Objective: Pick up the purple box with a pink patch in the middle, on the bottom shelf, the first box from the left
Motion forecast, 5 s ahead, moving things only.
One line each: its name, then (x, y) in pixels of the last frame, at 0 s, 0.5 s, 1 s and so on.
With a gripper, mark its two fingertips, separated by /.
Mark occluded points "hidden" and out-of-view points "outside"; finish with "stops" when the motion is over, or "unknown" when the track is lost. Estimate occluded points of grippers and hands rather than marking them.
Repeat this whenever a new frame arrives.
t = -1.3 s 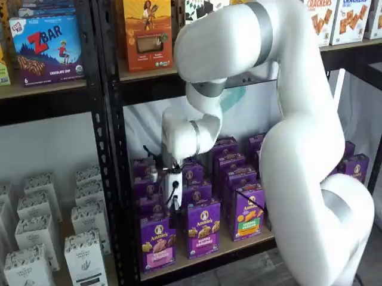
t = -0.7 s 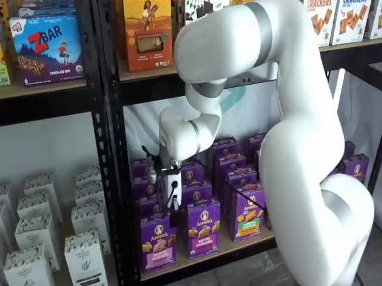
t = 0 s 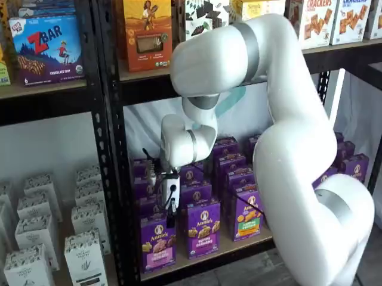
robot gripper: (171, 228)/(167, 216) (171, 229)/(167, 218) (170, 234)/(166, 222) (169, 238)/(165, 227) (169, 241)/(165, 231) (168, 241)/(165, 234) (168, 241)/(165, 236) (168, 241)/(165, 236) (168, 240)/(166, 236) stops

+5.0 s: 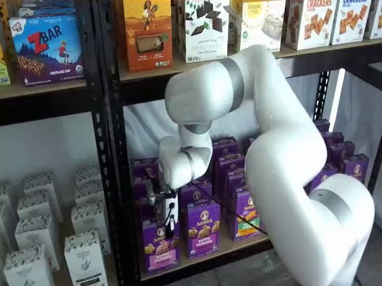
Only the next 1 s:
purple box with pink patch: (161, 245) (165, 249) (173, 243)
robot gripper: (169, 238)/(167, 234) (174, 239)/(172, 234) (183, 232)/(180, 227)

